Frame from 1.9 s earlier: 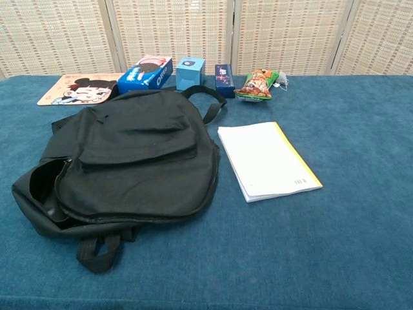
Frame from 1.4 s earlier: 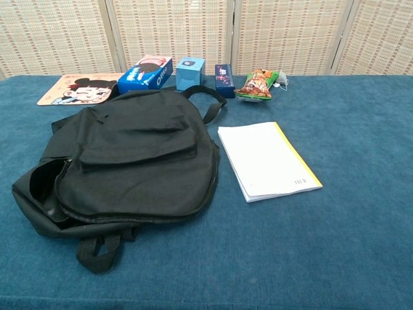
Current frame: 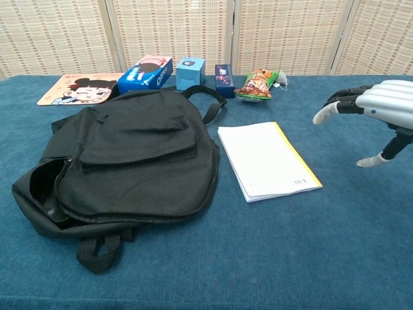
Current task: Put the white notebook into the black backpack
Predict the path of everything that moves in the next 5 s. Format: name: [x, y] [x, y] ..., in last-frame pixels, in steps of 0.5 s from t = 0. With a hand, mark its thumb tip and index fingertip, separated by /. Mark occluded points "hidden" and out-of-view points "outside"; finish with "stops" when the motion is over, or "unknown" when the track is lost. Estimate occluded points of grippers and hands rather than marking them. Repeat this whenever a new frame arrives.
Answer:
white notebook: [267, 160] [267, 160] [267, 160] [264, 159] [257, 156] [245, 151] [233, 145] [227, 143] [225, 140] [233, 133] [266, 102]
right robot hand: [358, 164]/[315, 122] [336, 176]/[292, 138] [327, 183]/[282, 146] [318, 184]/[272, 150] [305, 184]/[259, 150] [288, 172]/[249, 145] [269, 160]/[239, 138] [253, 157]/[233, 142] [248, 153]/[241, 144] [257, 142]/[261, 134] [294, 101]/[302, 92]

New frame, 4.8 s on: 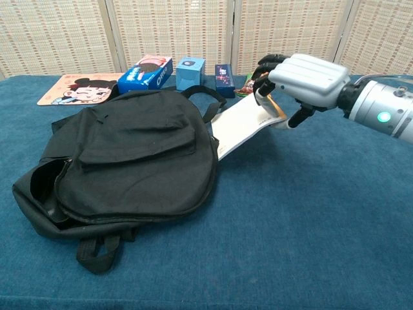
white notebook: [242, 123] [313, 59] [349, 29] [356, 28] [359, 31] [363, 31] [359, 24] [321, 24] [251, 43] [167, 109] [139, 143]
black backpack: [122, 166] [122, 166] [122, 166] [122, 166] [122, 166] [122, 166] [121, 165] [119, 160] [118, 147] [117, 142] [116, 141]
left robot hand: outside [0, 136]/[50, 77] [19, 169]/[72, 108] [48, 202]/[104, 143] [71, 214]/[124, 159] [94, 198]/[131, 154] [102, 150]/[113, 132] [98, 119]/[103, 105] [94, 87]/[95, 76] [92, 76]/[91, 68] [90, 76]/[89, 67]
right robot hand: [270, 124]/[276, 116] [340, 54]/[353, 43] [386, 18]/[400, 6] [400, 15]/[412, 3] [405, 19]/[412, 6] [410, 19]/[412, 6] [407, 14]/[412, 2] [376, 15]/[392, 5] [316, 36]/[338, 17] [221, 108]/[236, 90] [170, 146]/[180, 132]

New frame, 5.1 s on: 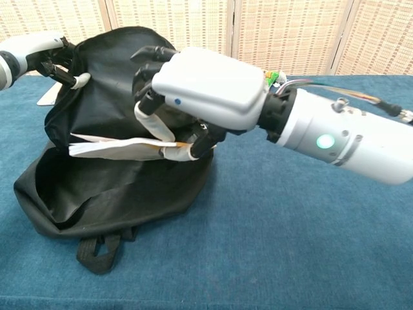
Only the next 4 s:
white notebook: [135, 149] [117, 161] [97, 172] [115, 167] [123, 163] [130, 158] [136, 158] [140, 160] [141, 161]
black backpack: [116, 141] [116, 139] [117, 138] [115, 135] [114, 134] [114, 134] [114, 135] [114, 142] [117, 159]
left robot hand: [89, 76]/[88, 67] [87, 77]/[86, 67] [84, 76]/[83, 66] [77, 75]/[76, 65] [72, 76]/[71, 65] [72, 78]/[71, 67] [72, 78]/[72, 67] [65, 82]/[72, 71] [50, 93]/[69, 84]
right robot hand: [161, 152]/[171, 139] [138, 168]/[146, 156] [119, 181]/[126, 169] [144, 173]/[149, 163] [154, 167]/[157, 158] [165, 160]/[147, 140] [182, 164]/[122, 120] [225, 163]/[157, 110] [313, 147]/[247, 77]

